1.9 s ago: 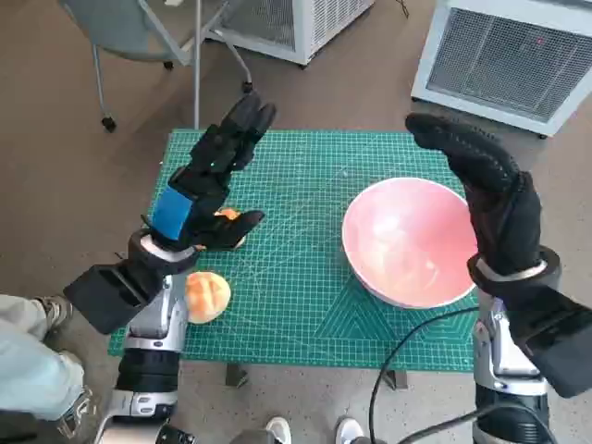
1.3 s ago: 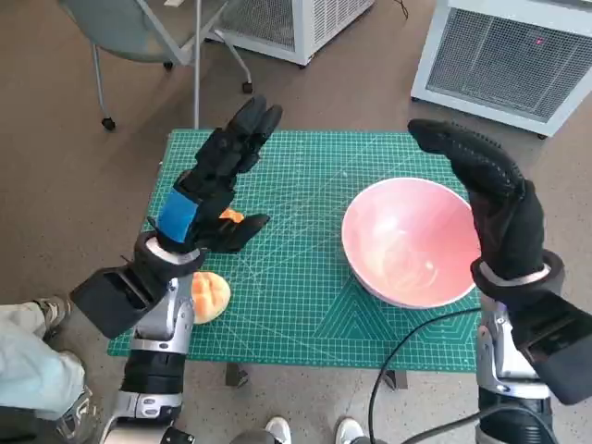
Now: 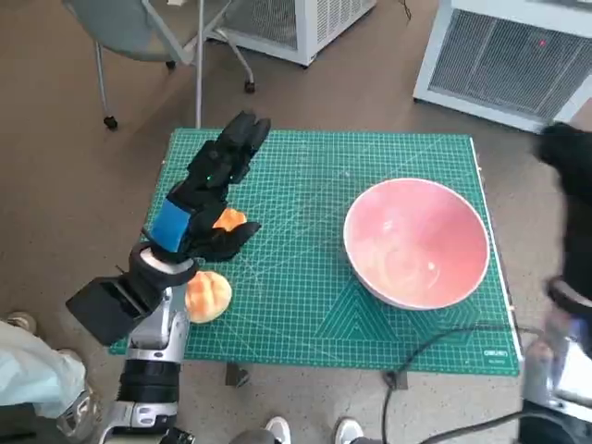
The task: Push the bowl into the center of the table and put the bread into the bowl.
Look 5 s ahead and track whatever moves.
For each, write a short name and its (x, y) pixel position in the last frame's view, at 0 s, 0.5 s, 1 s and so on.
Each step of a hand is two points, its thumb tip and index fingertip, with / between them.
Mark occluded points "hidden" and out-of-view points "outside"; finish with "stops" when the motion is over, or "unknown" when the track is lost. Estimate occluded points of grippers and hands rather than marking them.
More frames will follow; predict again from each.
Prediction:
pink bowl: (413, 243) (413, 243) (413, 243) (411, 244) (400, 242) (377, 239) (359, 237) (341, 238) (331, 237) stops
hand on the left: (258, 225)/(267, 121) (254, 222)/(262, 119) (250, 224)/(259, 122) (244, 223)/(253, 122) (237, 224)/(247, 123) (231, 228)/(238, 126) (226, 228)/(230, 127) (225, 228)/(227, 125) (223, 228)/(222, 126) (216, 228)/(215, 125) (208, 222)/(204, 119)
hand on the right: (590, 185)/(546, 130) (590, 211)/(588, 168) (590, 211)/(573, 185) (558, 205)/(523, 187) (520, 194)/(478, 181) (494, 178)/(452, 169) (473, 170)/(431, 163) (451, 166)/(410, 162) (441, 157)/(400, 154) (461, 135)/(413, 126) (481, 159)/(408, 135)

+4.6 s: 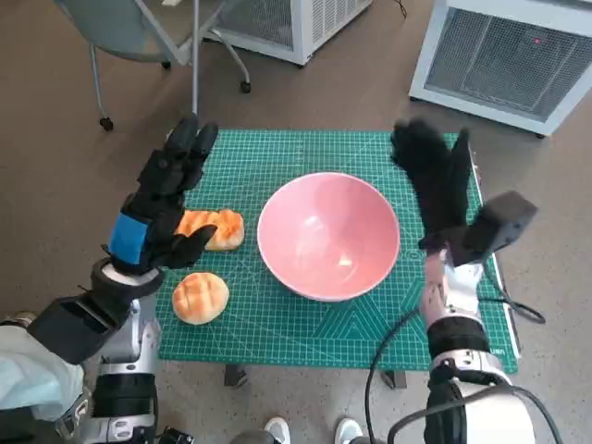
oblong bread loaf: (211, 229) (211, 229) (211, 229) (211, 229) (211, 229) (211, 229) (211, 229) (211, 229) (212, 229) (213, 223) (217, 191)
hand on the left: (215, 228)/(214, 125) (206, 220)/(201, 118) (197, 213)/(189, 111) (196, 215)/(196, 121) (203, 223)/(218, 144) (208, 230)/(229, 164) (211, 242)/(231, 182) (213, 247)/(232, 193) (214, 248)/(232, 198) (215, 242)/(232, 195) (219, 210)/(234, 163)
hand on the right: (465, 130)/(416, 120) (484, 166)/(406, 138) (504, 202)/(395, 156) (510, 217)/(389, 164) (510, 214)/(388, 162) (512, 213)/(390, 162) (513, 213)/(390, 163) (514, 214)/(391, 164) (516, 216)/(392, 165) stops

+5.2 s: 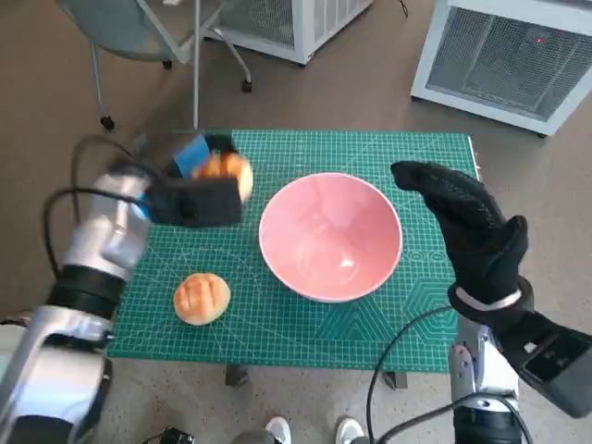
oblong bread loaf: (218, 178) (241, 154) (275, 178) (312, 214) (328, 229) (330, 230) stops
hand on the left: (220, 197)/(235, 150) (237, 179)/(265, 125) (264, 200)/(302, 151) (294, 231)/(341, 190) (290, 247)/(342, 201) (262, 254)/(319, 193) (235, 261)/(295, 186) (205, 284)/(265, 205) (174, 310)/(234, 232) (159, 330)/(218, 253) (172, 337)/(225, 264)
hand on the right: (520, 218)/(393, 166) (519, 220)/(392, 169) (521, 224)/(394, 172) (523, 229)/(395, 175) (522, 231)/(395, 177) (520, 231)/(393, 178) (518, 231)/(391, 178) (517, 230)/(389, 178) (516, 228)/(388, 177) (514, 226)/(387, 177) (512, 225)/(386, 178)

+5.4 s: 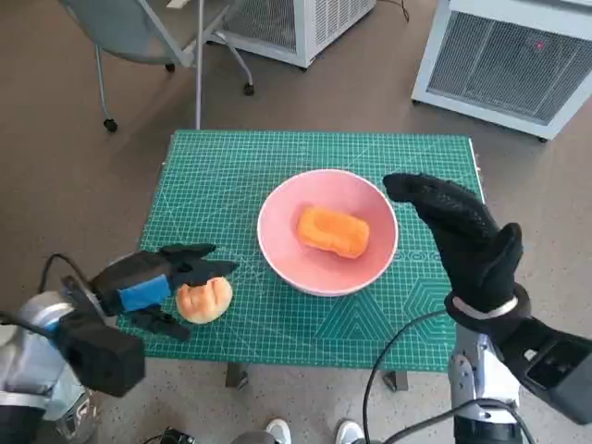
round bread bun: (202, 298) (201, 299) (201, 301) (185, 316) stops
hand on the left: (189, 336)/(236, 266) (199, 328)/(242, 274) (206, 320)/(241, 288) (204, 319)/(229, 302) (193, 300)/(218, 285) (189, 286)/(213, 273) (171, 304)/(208, 269) (160, 334)/(205, 269) (163, 350)/(208, 270) (172, 352)/(213, 273) (184, 351)/(222, 275)

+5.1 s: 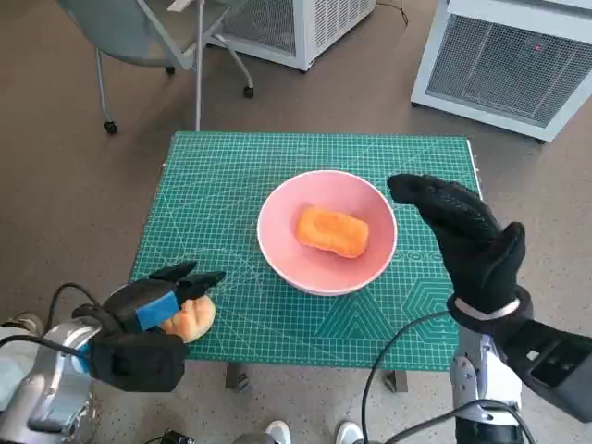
round bread bun: (185, 316) (190, 307) (187, 294) (185, 280) (195, 235) (232, 193) (294, 193) (322, 214) (323, 236) (319, 258) (317, 266)
hand on the left: (187, 351)/(224, 275) (192, 338)/(229, 280) (190, 323)/(225, 274) (188, 308)/(220, 268) (203, 263)/(229, 221) (241, 222)/(269, 177) (294, 222)/(334, 183) (316, 237)/(367, 196) (314, 251)/(374, 199) (309, 255)/(371, 184) (301, 238)/(352, 142)
hand on the right: (517, 224)/(389, 179) (521, 223)/(392, 179) (522, 223)/(393, 179) (523, 224)/(393, 179) (521, 224)/(391, 179) (520, 225)/(391, 180) (522, 229)/(392, 183) (527, 232)/(396, 185) (532, 234)/(402, 184) (539, 231)/(408, 180) (554, 218)/(420, 162)

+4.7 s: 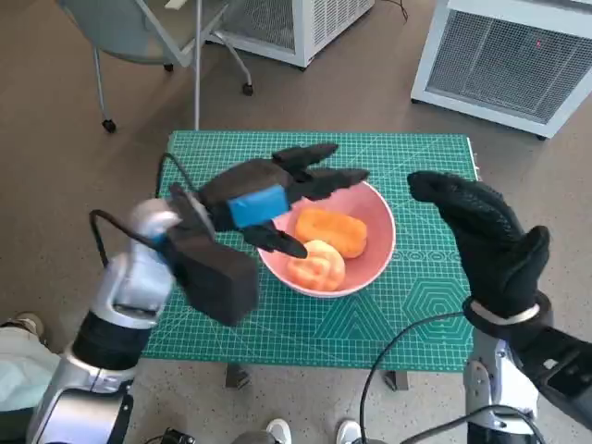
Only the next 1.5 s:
hand on the left: (305, 253)/(367, 173) (298, 228)/(342, 122) (285, 192)/(314, 59) (281, 199)/(318, 56)
hand on the right: (541, 228)/(411, 177) (563, 212)/(427, 152) (587, 185)/(435, 116) (590, 165)/(436, 95)

